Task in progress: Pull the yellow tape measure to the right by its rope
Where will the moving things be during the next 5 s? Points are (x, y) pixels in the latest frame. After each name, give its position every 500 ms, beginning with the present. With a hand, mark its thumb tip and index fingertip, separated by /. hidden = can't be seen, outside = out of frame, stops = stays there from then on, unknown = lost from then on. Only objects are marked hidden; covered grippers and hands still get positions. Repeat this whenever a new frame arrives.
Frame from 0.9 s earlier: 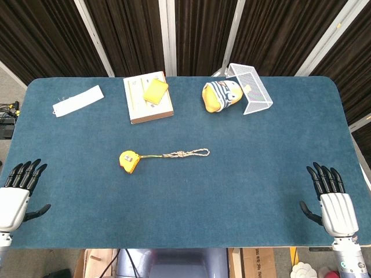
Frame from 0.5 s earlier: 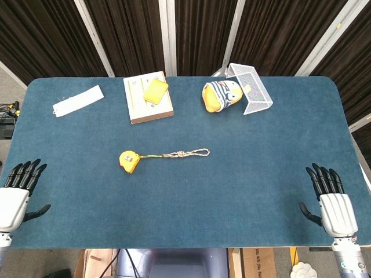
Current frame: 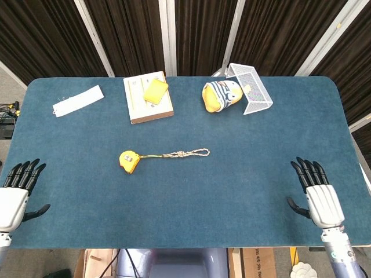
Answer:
yellow tape measure with rope: (130, 161) (130, 161) (130, 161) (130, 161) (130, 161) (130, 161) (130, 161) (130, 161) (130, 161) (130, 161) (138, 161)
right robot hand: (288, 197)/(292, 162) (245, 169)/(243, 155) (221, 159)/(220, 148) (213, 157)/(213, 149) (212, 158)/(213, 152) (206, 158)/(207, 152) (201, 158)/(202, 152) (199, 157)/(200, 152) (199, 156)/(200, 152) (202, 156)/(202, 152) (212, 156)/(212, 152)

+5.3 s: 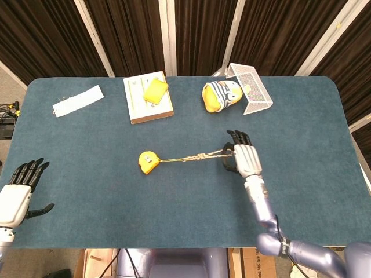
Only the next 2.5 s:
yellow tape measure with rope: (149, 162) (185, 163) (229, 161) (266, 157) (270, 157) (270, 157)
right robot hand: (224, 158)/(224, 152) (261, 154)/(262, 148) (304, 143)/(306, 138) (339, 137)/(341, 132) (330, 142)/(344, 120) (302, 182)/(316, 144)

